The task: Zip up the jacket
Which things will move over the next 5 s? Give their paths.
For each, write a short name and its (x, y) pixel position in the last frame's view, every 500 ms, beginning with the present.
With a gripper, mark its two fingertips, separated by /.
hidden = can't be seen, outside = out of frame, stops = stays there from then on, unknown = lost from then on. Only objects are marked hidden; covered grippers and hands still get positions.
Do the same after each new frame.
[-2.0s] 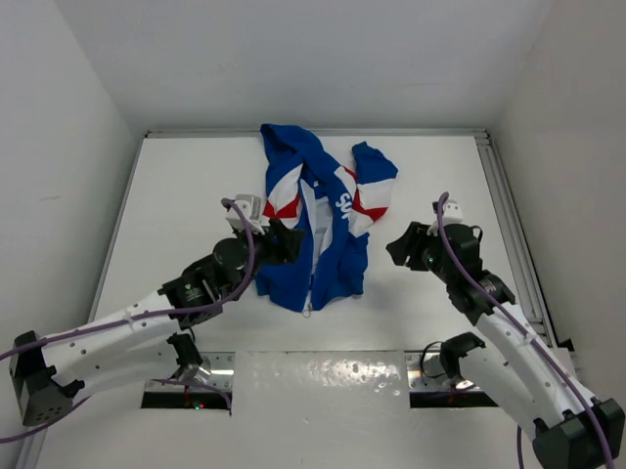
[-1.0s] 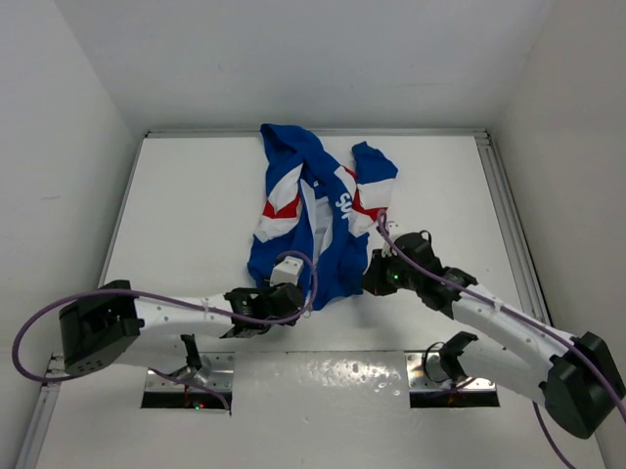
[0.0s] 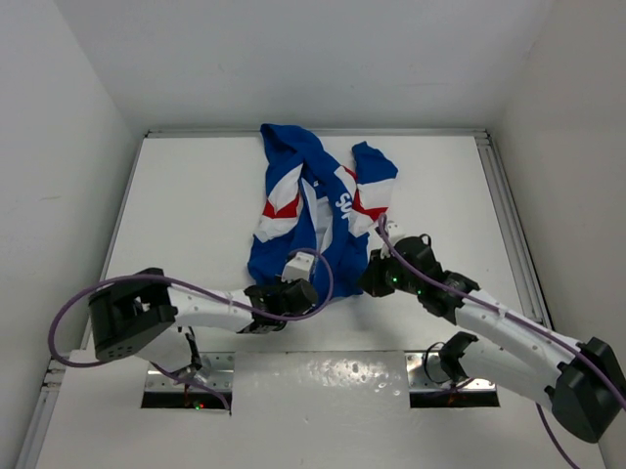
robot's left gripper: (295, 295)/(296, 295) (297, 274)/(297, 274) (302, 276)/(303, 276) (305, 277)/(305, 278) (299, 275)/(312, 280) (293, 275)/(304, 278) (296, 274)/(304, 278) (297, 274)/(304, 277) (299, 271)/(304, 273) (303, 272)/(304, 272) (298, 274)/(299, 274)
robot's right gripper: (355, 282)/(355, 282) (320, 272)/(330, 272) (303, 265)/(308, 267) (302, 269)/(302, 269) (291, 264)/(291, 264) (292, 261)/(292, 261) (292, 261)/(292, 261) (293, 262)/(293, 262) (293, 264)/(293, 264) (294, 264)/(294, 264) (306, 263)/(317, 261)

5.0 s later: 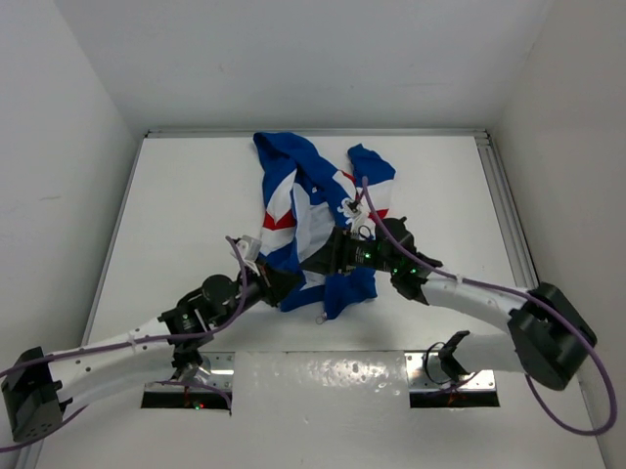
robot's right gripper: (301, 264)/(311, 262) (339, 302)/(339, 302) (335, 317)/(340, 317) (330, 306)/(335, 305) (330, 307)/(341, 304) (339, 310)/(349, 306) (341, 311)/(343, 310) (336, 312)/(340, 310) (337, 304)/(343, 302) (331, 312)/(342, 307) (330, 307)/(332, 307)

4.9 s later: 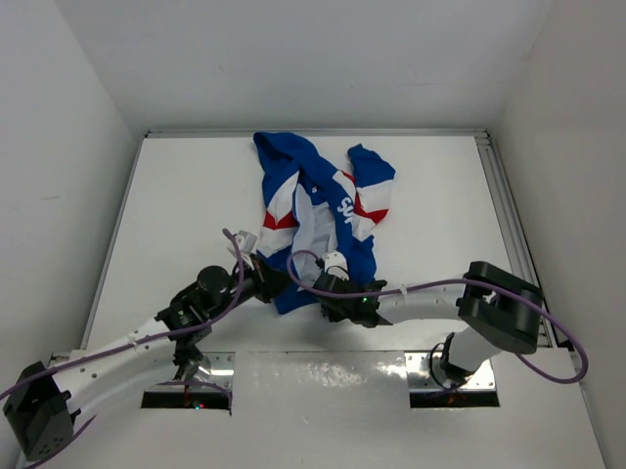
blue, white and red jacket: (320, 224) (320, 224) (320, 225) (320, 225) (321, 233) (321, 234) (321, 234) (320, 233) (320, 233) (319, 233) (309, 234)
robot's left gripper: (293, 274)/(294, 274) (294, 276)/(295, 276) (298, 263)/(299, 263) (299, 261)/(299, 262) (295, 262)/(295, 262) (294, 265)/(295, 266) (293, 266)/(294, 266) (296, 267)/(296, 268) (299, 265)/(300, 265) (305, 262)/(306, 263) (274, 235)/(274, 235)
robot's right gripper: (330, 307)/(332, 307) (332, 305)/(332, 305) (319, 262)/(319, 261) (323, 274)/(323, 274) (341, 331)/(342, 331) (335, 332)/(344, 328) (340, 329)/(342, 328) (333, 313)/(333, 313) (324, 283)/(324, 283) (319, 282)/(319, 281) (302, 260)/(302, 259)

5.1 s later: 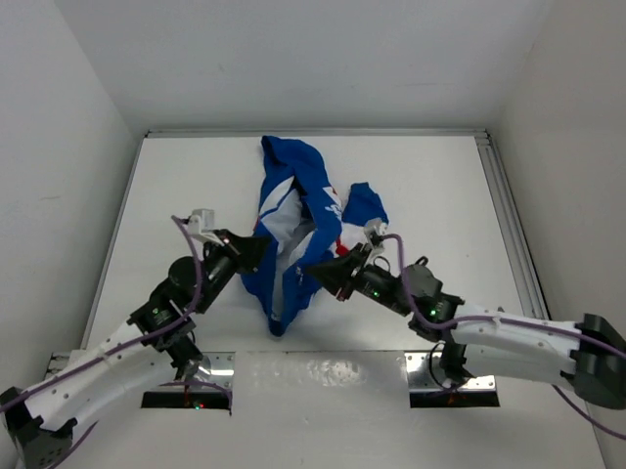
robot's left gripper: (268, 235)/(269, 235) (281, 254)/(281, 254) (295, 263)/(296, 264) (298, 265)/(299, 265) (300, 265)/(300, 265) (301, 265)/(302, 266) (301, 265)/(302, 266) (300, 264)/(301, 264) (301, 264)/(301, 265) (302, 267)/(303, 267) (303, 269)/(304, 270)
robot's right gripper: (305, 266)/(305, 266) (316, 279)/(316, 279) (315, 273)/(316, 273) stops

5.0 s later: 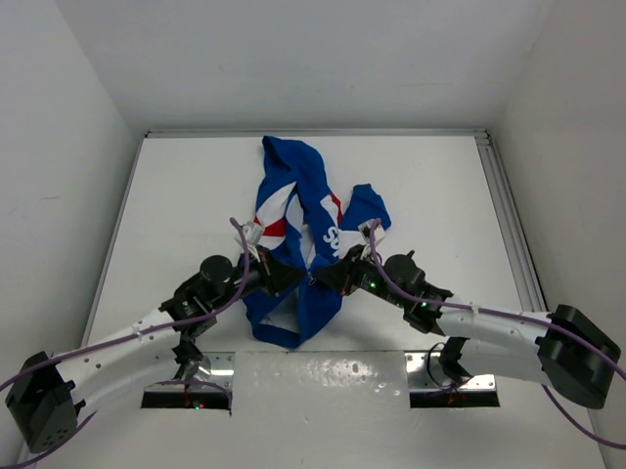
robot's left gripper: (303, 270)/(304, 270) (302, 271)/(303, 271) (301, 270)/(302, 271) (295, 266)/(296, 266) (292, 267)/(293, 268) (299, 274)/(300, 274) (303, 289)/(304, 289) (305, 296)/(306, 296) stops
robot's right gripper: (315, 270)/(315, 270) (313, 269)/(314, 269) (306, 262)/(306, 262) (303, 266)/(304, 266) (294, 256)/(294, 256) (301, 251)/(302, 251) (310, 251)/(329, 247) (324, 297)/(326, 296) (317, 312)/(322, 311) (311, 308)/(315, 308) (311, 309)/(314, 309)

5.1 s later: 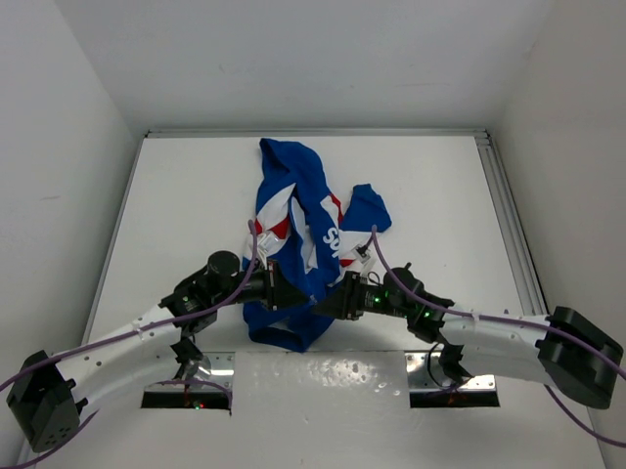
robot's left gripper: (308, 297)/(308, 297) (306, 298)/(307, 298) (303, 301)/(303, 302) (297, 310)/(297, 310) (303, 309)/(304, 310) (314, 299)/(315, 299) (316, 294)/(316, 294) (316, 294)/(317, 294) (314, 296)/(315, 296) (307, 301)/(308, 301) (302, 305)/(302, 306)
robot's right gripper: (311, 309)/(314, 309) (314, 308)/(314, 308) (301, 297)/(301, 297) (295, 269)/(295, 269) (311, 315)/(312, 314) (317, 315)/(324, 301) (322, 310)/(330, 297) (323, 304)/(327, 298) (325, 303)/(328, 298) (318, 310)/(321, 304) (310, 292)/(310, 291)

